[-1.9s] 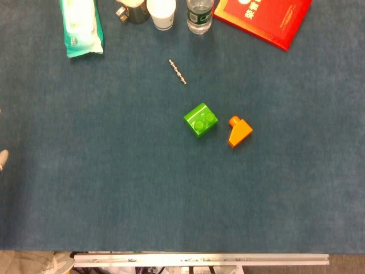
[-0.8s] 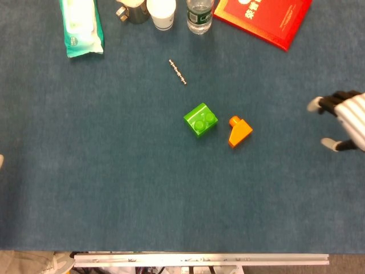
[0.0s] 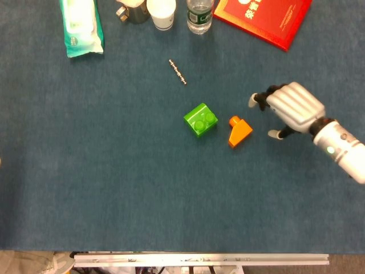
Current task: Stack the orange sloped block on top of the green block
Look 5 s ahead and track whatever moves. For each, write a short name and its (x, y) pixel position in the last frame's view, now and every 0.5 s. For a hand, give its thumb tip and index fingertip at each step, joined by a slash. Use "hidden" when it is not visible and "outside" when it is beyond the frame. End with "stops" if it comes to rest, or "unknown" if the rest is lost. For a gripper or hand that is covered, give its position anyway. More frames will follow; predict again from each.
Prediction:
orange sloped block: (240, 131) (240, 131) (239, 132) (240, 136) (242, 151) (242, 152) (238, 158) (238, 163) (238, 164) (238, 164) (239, 161)
right robot hand: (269, 133)/(250, 106) (251, 126)/(233, 99) (243, 118)/(226, 94) (240, 121)/(224, 102) (255, 139)/(234, 112) (259, 134)/(236, 109) (249, 148)/(224, 127) (259, 161)/(235, 143) (257, 162)/(235, 148) (252, 163)/(236, 154) (253, 160)/(237, 152)

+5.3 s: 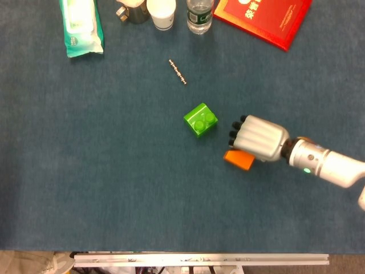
orange sloped block: (241, 158) (258, 131) hidden (267, 103) (261, 107) (261, 108) (261, 108) (261, 108) (261, 108) (262, 108) (258, 107)
right robot hand: (254, 157)/(238, 150) (271, 126)/(254, 122) (280, 108)/(261, 108) (277, 97)/(255, 104) (277, 100)/(243, 110) (274, 104)/(241, 95) (290, 111)/(263, 83) (286, 118)/(271, 93) (272, 118)/(259, 97) (265, 114)/(257, 100) (261, 114)/(252, 100)

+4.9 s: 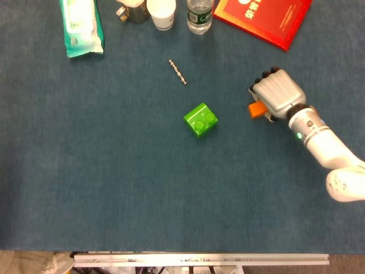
orange sloped block: (263, 107) (236, 106) (212, 112) (208, 119) (209, 121) (210, 122) (209, 121) (207, 121) (207, 122) (208, 124) (209, 126)
right robot hand: (266, 114)/(257, 100) (242, 112)/(231, 99) (218, 118)/(205, 106) (214, 123)/(199, 113) (216, 125)/(200, 115) (218, 125)/(202, 115) (216, 125)/(201, 115) (214, 125)/(199, 114) (215, 126)/(199, 116) (216, 128)/(200, 118) (217, 129)/(201, 119)

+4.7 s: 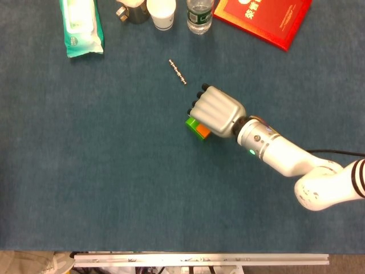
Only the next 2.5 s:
right robot hand: (216, 129)/(200, 119) (218, 129)/(201, 119) (224, 127)/(193, 103) (265, 100)/(238, 67) outside outside

